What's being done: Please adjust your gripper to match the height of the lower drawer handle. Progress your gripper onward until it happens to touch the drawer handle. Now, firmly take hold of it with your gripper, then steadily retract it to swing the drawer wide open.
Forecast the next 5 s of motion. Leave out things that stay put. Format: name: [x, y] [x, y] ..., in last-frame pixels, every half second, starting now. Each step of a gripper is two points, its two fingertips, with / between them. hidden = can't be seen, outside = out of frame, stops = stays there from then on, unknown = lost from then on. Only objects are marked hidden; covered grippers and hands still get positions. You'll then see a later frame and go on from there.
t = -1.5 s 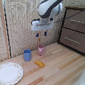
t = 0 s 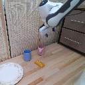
brown fabric drawer with silver handle: [75, 40] [75, 40] [75, 40] [75, 40] [75, 40] [75, 40] [75, 40] [75, 40] [75, 40] [74, 40] [72, 42]
gripper: [53, 31]/[47, 36] [56, 31]/[51, 36] [60, 32]/[55, 38] [63, 36]/[60, 42] [66, 38]/[63, 44] [70, 38]/[68, 44] [72, 38]/[70, 44] [75, 38]/[73, 43] [74, 40]/[72, 44] [72, 41]/[72, 42] [68, 43]/[67, 44]

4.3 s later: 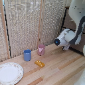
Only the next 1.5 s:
brown fabric drawer with silver handle: [75, 40] [73, 42] [70, 43] [70, 44]
gripper: [74, 40]/[73, 41] [69, 42]/[69, 43] [65, 44]/[65, 45] [66, 42]/[64, 45]

